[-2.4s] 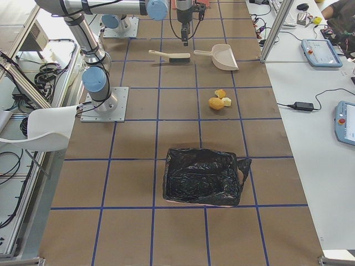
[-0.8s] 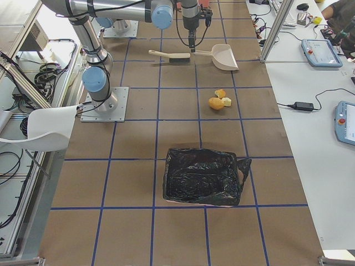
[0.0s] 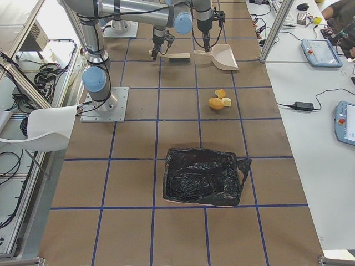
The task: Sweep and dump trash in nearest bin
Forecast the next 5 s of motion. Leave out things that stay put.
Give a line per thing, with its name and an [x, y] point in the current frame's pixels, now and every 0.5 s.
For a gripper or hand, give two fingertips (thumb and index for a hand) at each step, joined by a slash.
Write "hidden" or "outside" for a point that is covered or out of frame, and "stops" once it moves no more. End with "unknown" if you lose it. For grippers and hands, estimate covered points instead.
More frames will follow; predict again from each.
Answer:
cream hand brush with black bristles: [173, 57] [173, 57] [173, 57] [172, 58] [172, 60] [173, 54] [174, 46] [180, 28] [186, 10] [196, 4] [198, 2]
robot's left gripper: [159, 50]/[155, 59] [159, 53]/[156, 60] [158, 54]/[156, 59] [158, 54]/[156, 59] [158, 55]/[156, 59] [159, 54]/[158, 56] [159, 44]/[158, 46] [162, 30]/[161, 31] [171, 14]/[171, 16] [178, 3]/[178, 5] [179, 1]/[179, 3]
robot's right gripper: [206, 40]/[206, 51] [207, 41]/[208, 51] [206, 40]/[207, 51] [206, 40]/[207, 51] [206, 40]/[207, 51] [206, 40]/[207, 51] [207, 38]/[207, 49] [204, 38]/[206, 48] [202, 43]/[205, 53] [198, 48]/[201, 57] [197, 51]/[200, 59]

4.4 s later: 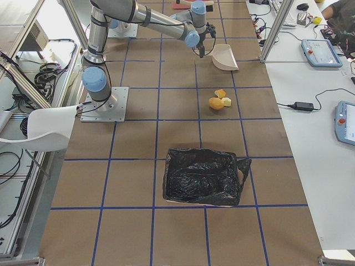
cream hand brush with black bristles: [195, 4] [198, 2] [198, 2] [198, 3] [199, 3] hidden hidden [209, 32] [214, 41] [218, 49] [219, 57]
beige plastic dustpan: [221, 57] [221, 57] [222, 56] [224, 54] [228, 53] [230, 58] [223, 71] [215, 85] [206, 98] [199, 110] [205, 118]
robot's left gripper: [178, 4]/[178, 6] [179, 1]/[179, 3] [179, 1]/[179, 3] [178, 1]/[178, 3] [178, 3]/[178, 4] [178, 5]/[178, 6] [180, 11]/[179, 13] [193, 29]/[193, 31] [200, 39]/[201, 41] [201, 45]/[201, 47] [206, 48]/[206, 50]
robot's right gripper: [198, 48]/[201, 57] [197, 51]/[200, 59] [199, 53]/[200, 57] [200, 51]/[202, 55] [204, 47]/[205, 51] [205, 49]/[207, 53] [197, 61]/[199, 65] [190, 83]/[193, 87] [173, 103]/[177, 108] [175, 117]/[179, 121] [184, 129]/[189, 134]

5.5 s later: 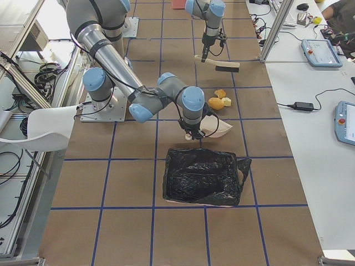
cream hand brush with black bristles: [220, 65] [218, 77] [214, 87] [207, 93] [200, 99] [214, 91] [224, 90] [225, 92] [216, 98] [208, 103] [206, 100]
orange bread chunk: [220, 94] [220, 94] [219, 96] [216, 104] [213, 112] [214, 114] [214, 114] [213, 115] [212, 117] stops
pale yellow bread chunk: [226, 102] [226, 102] [226, 103] [226, 107] [225, 111] [225, 111] [225, 111] [224, 113] [219, 116] [215, 120] [216, 120]
robot's left gripper: [204, 60]/[204, 62] [203, 72]/[202, 74] [197, 82]/[196, 84] [189, 94]/[187, 96] [181, 97]/[178, 99] [187, 86]/[185, 88] [211, 72]/[209, 74] [212, 78]/[210, 79] [203, 86]/[201, 87] [194, 90]/[191, 92] [192, 85]/[190, 87]

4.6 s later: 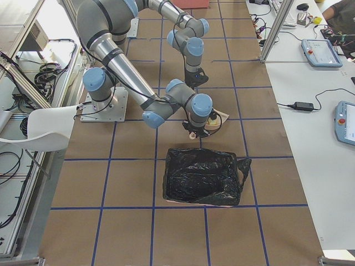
cream hand brush with black bristles: [206, 104] [206, 100] [200, 82] [191, 56] [184, 48] [177, 49] [177, 50] [176, 52] stops
beige plastic dustpan: [210, 122] [211, 122] [215, 122] [221, 122] [220, 128] [213, 135] [197, 149] [181, 164] [164, 178] [158, 181] [152, 184]
oval golden potato: hidden hidden hidden hidden hidden [205, 119] [193, 132] [181, 145] [170, 157] [166, 160] [162, 163]
orange bread chunk: [210, 119] [211, 120] [214, 121] [219, 122] [216, 127] [210, 134] [194, 148] [179, 162] [164, 176] [158, 179] [157, 180]
pale yellow bread chunk: [214, 121] [216, 120] [221, 122] [227, 124] [226, 132] [220, 141] [202, 157] [185, 174] [168, 191] [161, 194] [158, 196]
robot's left gripper: [193, 90]/[190, 91] [193, 83]/[190, 85] [194, 56]/[192, 58] [178, 37]/[177, 39] [168, 43]/[168, 45] [163, 44]/[163, 46] [162, 46]/[162, 48] [161, 49]/[161, 50] [161, 50]/[161, 52] [161, 50]/[160, 52] [161, 46]/[161, 54]
robot's right gripper: [191, 133]/[197, 136] [193, 134]/[199, 136] [198, 134]/[203, 137] [200, 134]/[205, 138] [198, 134]/[203, 138] [179, 138]/[183, 144] [152, 149]/[155, 156] [135, 161]/[137, 169] [122, 174]/[123, 183] [114, 176]/[114, 185] [109, 176]/[109, 185]

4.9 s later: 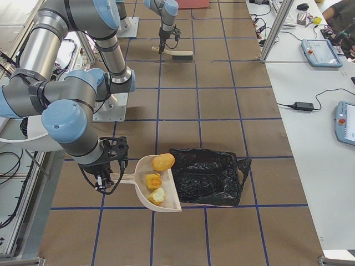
beige plastic dustpan: [154, 183] [149, 185] [146, 187] [147, 190] [150, 192] [162, 177] [176, 155] [193, 125] [210, 95] [221, 72] [220, 59]
oval golden potato: [163, 162] [160, 164] [157, 165] [168, 170] [183, 175] [201, 170] [211, 168] stops
orange bread chunk: [154, 181] [164, 178] [199, 177] [208, 180] stops
pale yellow bread chunk: [157, 196] [160, 195] [182, 191] [187, 191] [187, 191] hidden hidden hidden hidden [187, 191] [187, 191]
human hand: outside outside outside outside [321, 10]/[317, 8] [317, 15]/[313, 13] [316, 17]/[312, 15] [319, 16]/[315, 15] [322, 15]/[318, 14] [325, 14]/[321, 13] [327, 12]/[324, 10]
robot's left gripper: [161, 47]/[161, 54] [166, 42]/[165, 51] [186, 26]/[185, 33] [196, 6]/[197, 13] outside/[194, 5] outside/[194, 5] outside/[196, 3] stops
robot's right gripper: [110, 176]/[110, 185] [106, 176]/[106, 186] [104, 177]/[104, 186] [105, 178]/[106, 187] [108, 182]/[109, 192] [115, 174]/[116, 183] [141, 148]/[141, 157] [169, 116]/[169, 123] [190, 83]/[190, 90] [199, 61]/[199, 66] [200, 47]/[200, 51]

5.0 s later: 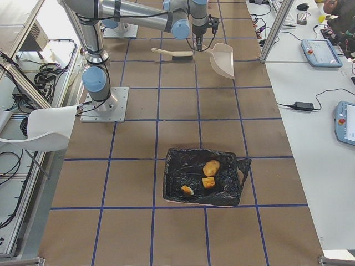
beige plastic dustpan: [220, 59] [217, 55] [214, 53] [212, 52] [211, 52] stops
human hand: [327, 12]/[325, 10] [322, 8]/[318, 6] [322, 8]/[318, 7] [322, 9]/[318, 8] [322, 10]/[318, 8] [322, 11]/[318, 9] stops
robot's right gripper: [200, 47]/[200, 52] [198, 43]/[197, 47] [194, 43]/[194, 47] [193, 44]/[194, 47] [192, 43]/[192, 47] [191, 42]/[192, 47] [194, 38]/[196, 47] [205, 36]/[206, 46] [214, 46]/[214, 56] [218, 63]/[219, 74] [215, 91]/[216, 104]

